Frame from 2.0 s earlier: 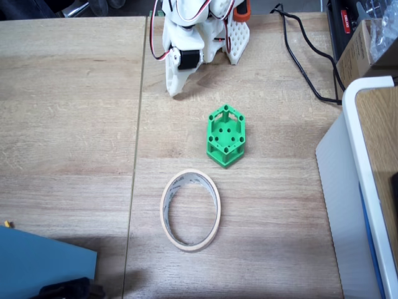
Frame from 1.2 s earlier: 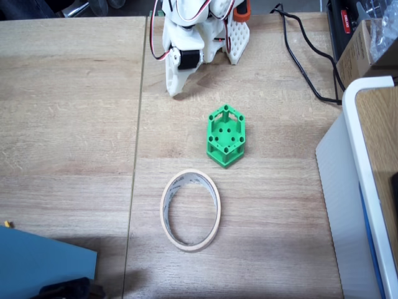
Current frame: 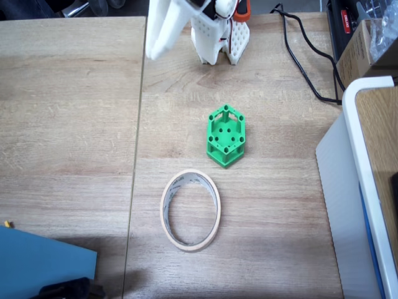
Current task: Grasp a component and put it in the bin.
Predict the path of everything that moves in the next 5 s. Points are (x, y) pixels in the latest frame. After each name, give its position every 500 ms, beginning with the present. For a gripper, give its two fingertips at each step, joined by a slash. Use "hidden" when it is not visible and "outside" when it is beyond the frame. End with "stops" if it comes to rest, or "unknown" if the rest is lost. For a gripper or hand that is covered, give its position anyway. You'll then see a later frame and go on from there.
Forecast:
green hexagonal plastic component: (226, 136) (226, 136) (226, 136) (226, 136) (226, 136) (226, 136) (226, 136) (226, 133) (225, 125) (210, 125) (188, 139)
gripper: (160, 81)/(160, 81) (185, 108)/(186, 107) (187, 115)/(193, 106) (215, 122)/(217, 109) (221, 122)/(223, 109) (212, 122)/(215, 110) (205, 122)/(209, 110) (208, 118)/(212, 105) (209, 115)/(211, 108) (208, 117)/(208, 117) (199, 137)/(199, 136)

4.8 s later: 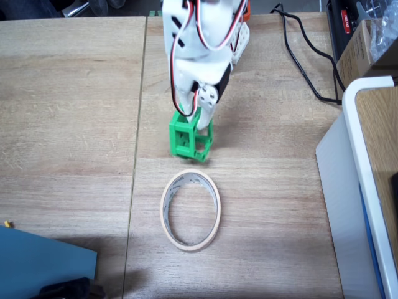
green hexagonal plastic component: (190, 133) (185, 147) (188, 161) (189, 175) (186, 186) (180, 192) (173, 198) (174, 198) (186, 207) (189, 210) (189, 210)
gripper: (203, 131)/(203, 131) (195, 139)/(195, 139) (198, 152)/(198, 151) (195, 165)/(195, 165) (196, 171)/(196, 170) (189, 184)/(190, 184) (177, 182)/(178, 182) (178, 183)/(179, 181) (179, 184)/(184, 173) (177, 183)/(182, 174) (182, 152)/(183, 151)

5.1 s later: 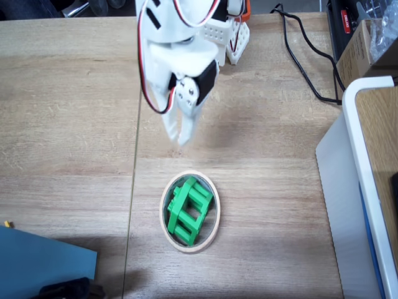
gripper: (185, 145)/(186, 143) (176, 114)/(177, 113) (133, 80)/(134, 80) (140, 74)/(141, 74) (155, 85)/(156, 85) (161, 87)/(162, 87) stops

